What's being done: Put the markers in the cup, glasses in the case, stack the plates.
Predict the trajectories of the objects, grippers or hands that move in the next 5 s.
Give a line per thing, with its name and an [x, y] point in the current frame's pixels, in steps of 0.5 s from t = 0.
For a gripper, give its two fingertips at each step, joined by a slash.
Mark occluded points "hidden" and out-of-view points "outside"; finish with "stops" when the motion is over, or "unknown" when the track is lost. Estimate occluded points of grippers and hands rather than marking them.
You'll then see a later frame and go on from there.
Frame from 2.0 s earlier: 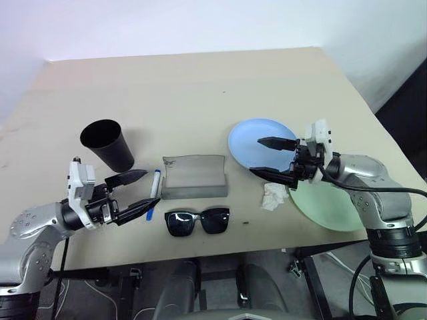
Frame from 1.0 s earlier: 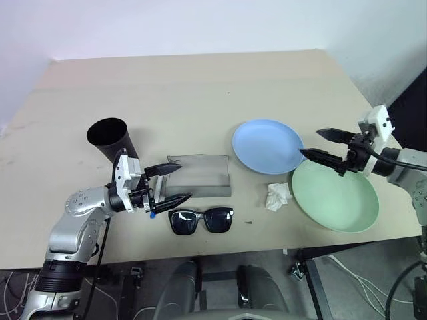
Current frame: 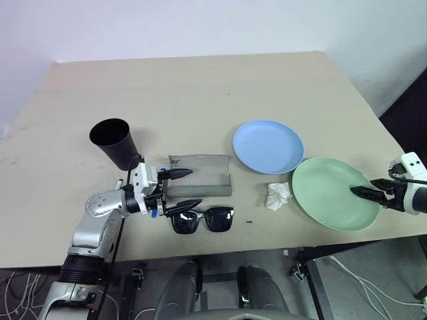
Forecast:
green plate: [336, 194] [341, 201] [323, 164] [290, 126] [268, 141] [264, 145] stops
crumpled white tissue: [276, 195] [276, 195] [276, 195] [276, 195] [276, 195] [276, 195] [276, 195] [278, 189] [274, 179] [271, 126] [248, 145]
left gripper: [193, 171]/[203, 200] [194, 170]/[202, 198] [191, 166]/[199, 195] [183, 162]/[192, 190] [175, 161]/[186, 190] [174, 161]/[185, 189] [167, 157]/[180, 185] [167, 157]/[179, 185] [166, 156]/[178, 183] [160, 157]/[173, 184] [147, 162]/[163, 189]
right gripper: [369, 181]/[350, 189] [370, 186]/[365, 186] [353, 147]/[350, 145] [320, 114]/[317, 113] [294, 128]/[292, 128] [292, 105]/[278, 117] [272, 163]/[268, 185] [267, 182]/[262, 206] [266, 174]/[263, 184] [266, 121]/[262, 125] [263, 120]/[248, 137]

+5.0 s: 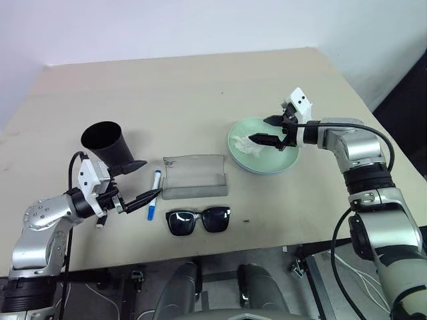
crumpled white tissue: [248, 145] [242, 144] [242, 144] [242, 144] [242, 144] [242, 144] [238, 143] hidden [238, 143] [238, 143] hidden
black sunglasses: [198, 221] [198, 221] [197, 222] [196, 223] [197, 209] [187, 174] [187, 177] [187, 183] stops
grey glasses case: [195, 177] [195, 177] [195, 177] [195, 177] [189, 178] [187, 179] [187, 179] [187, 179] [187, 179] [187, 179] [186, 184]
marker with black cap: [107, 205] [107, 205] [107, 205] [107, 205] [103, 207] [102, 207] [98, 210] stops
left gripper: [147, 162]/[163, 189] [139, 163]/[156, 189] [139, 163]/[156, 189] [139, 163]/[157, 189] [133, 165]/[152, 190] [117, 172]/[138, 196] [109, 176]/[131, 199] [112, 173]/[134, 196] [119, 173]/[139, 196] [118, 173]/[138, 195] [108, 179]/[130, 199]
right gripper: [263, 120]/[248, 137] [210, 165]/[211, 183] [202, 191]/[204, 205] [194, 217]/[196, 227] [195, 202]/[197, 208] [186, 168]/[187, 174] [187, 171]/[187, 177] [185, 178]/[185, 184] [184, 161]/[185, 181] [184, 123]/[181, 128] [184, 154]/[181, 159]

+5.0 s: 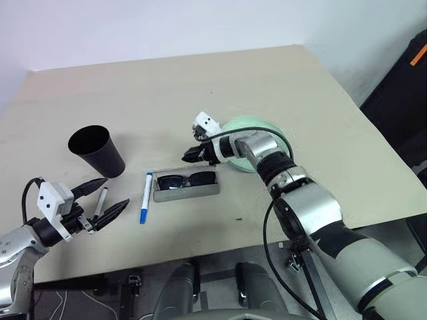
marker with black cap: [98, 210] [98, 210] [98, 210] [98, 210] [98, 210] [79, 207] hidden [14, 73] [71, 104] [83, 121] [111, 149]
left gripper: [108, 179]/[130, 199] [93, 179]/[118, 199] [69, 191]/[97, 199] [83, 199]/[111, 203] [93, 202]/[105, 203] [77, 200]/[85, 201] outside [7, 64]/[17, 64] [65, 96]/[74, 97] [78, 113]/[86, 113] [73, 115]/[102, 121]
right gripper: [184, 154]/[181, 159] [175, 181]/[172, 189] [180, 179]/[179, 188] [181, 177]/[179, 185] [183, 173]/[182, 179] [190, 167]/[189, 173] [189, 143]/[186, 164] [193, 143]/[189, 172] [199, 142]/[192, 171] stops

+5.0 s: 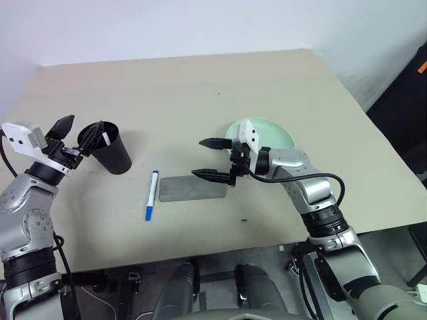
marker with blue cap: [148, 197] [148, 197] [148, 197] [148, 197] [147, 197] [142, 196] [141, 191] [141, 144] [73, 58] [77, 102] [98, 119]
left gripper: [73, 115]/[102, 121] [73, 85]/[107, 98] [99, 146]/[131, 156] [119, 176]/[148, 181] [133, 190]/[155, 192] [139, 192]/[148, 194] [139, 186]/[147, 188] [139, 140]/[148, 143] [68, 59]/[81, 60] [74, 101]/[84, 102] [95, 120]/[103, 121]
right gripper: [199, 143]/[191, 171] [199, 141]/[191, 168] [197, 140]/[190, 167] [198, 139]/[190, 166] [200, 139]/[192, 166] [202, 139]/[194, 165] [204, 137]/[195, 163] [204, 138]/[195, 165] [199, 139]/[192, 168] [203, 142]/[196, 171] [205, 147]/[198, 176]

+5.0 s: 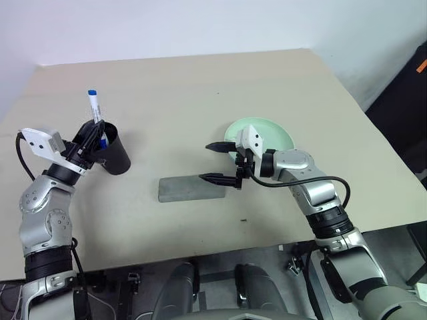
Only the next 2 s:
marker with blue cap: [98, 119] [98, 139] [104, 145] stops
left gripper: [95, 120]/[103, 121] [86, 118]/[113, 124] [82, 107]/[112, 118] [105, 129]/[130, 145] [138, 158]/[155, 179]
right gripper: [205, 147]/[198, 176] [206, 146]/[199, 174] [205, 142]/[198, 171] [218, 143]/[211, 172] [235, 145]/[229, 173]

